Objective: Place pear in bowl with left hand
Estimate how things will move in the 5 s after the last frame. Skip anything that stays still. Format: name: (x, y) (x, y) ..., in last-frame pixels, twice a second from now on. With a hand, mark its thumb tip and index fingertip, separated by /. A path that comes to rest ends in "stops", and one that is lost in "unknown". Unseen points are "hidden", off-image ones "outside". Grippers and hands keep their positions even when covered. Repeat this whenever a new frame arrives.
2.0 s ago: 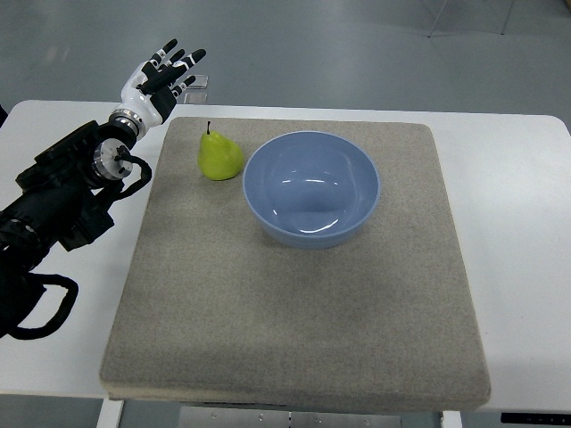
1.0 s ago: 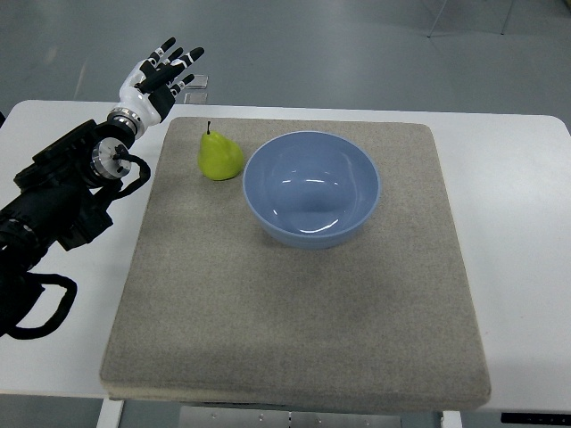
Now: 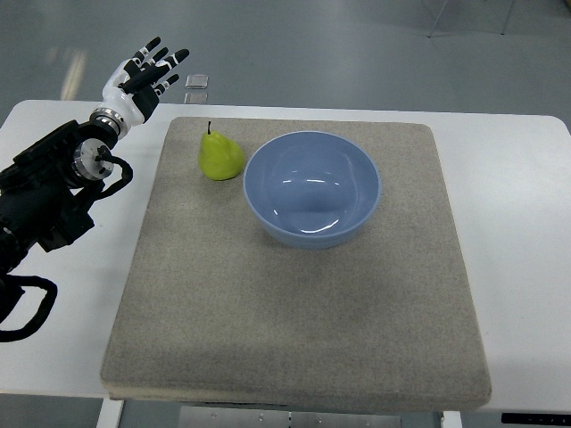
green pear: (219, 157) (219, 157) (219, 157) (219, 157) (219, 157) (219, 157) (219, 157) (219, 157) (221, 150) (227, 138) (233, 125)
black and white robot hand: (187, 52)/(159, 38) (198, 55)/(173, 26) (203, 75)/(193, 30) (203, 105)/(218, 46) (204, 133)/(239, 63) (209, 150)/(243, 87) (214, 167)/(247, 111) (216, 174)/(254, 121) (215, 174)/(253, 128) (223, 162)/(256, 122) (231, 149)/(259, 117)

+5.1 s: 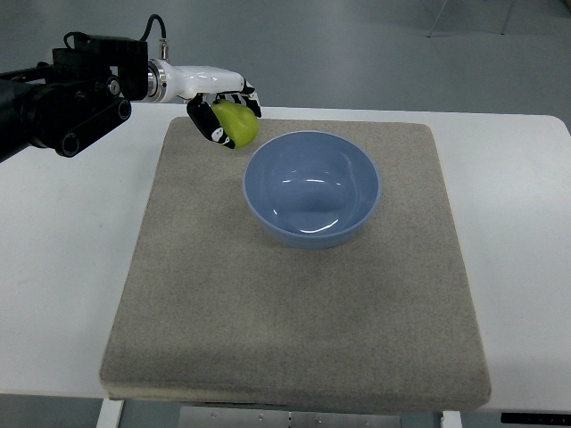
green pear: (234, 123) (293, 124) (316, 146) (314, 169) (316, 182) (320, 193) stops
black and white robot hand: (233, 147)/(260, 116) (289, 150)/(324, 117) (309, 172)/(346, 141) (308, 194)/(344, 165) (308, 198)/(349, 165) (309, 197)/(357, 159) (301, 158)/(344, 107) (272, 92)/(295, 20) (248, 67)/(233, 4) (234, 59)/(201, 21) (226, 65)/(197, 44)

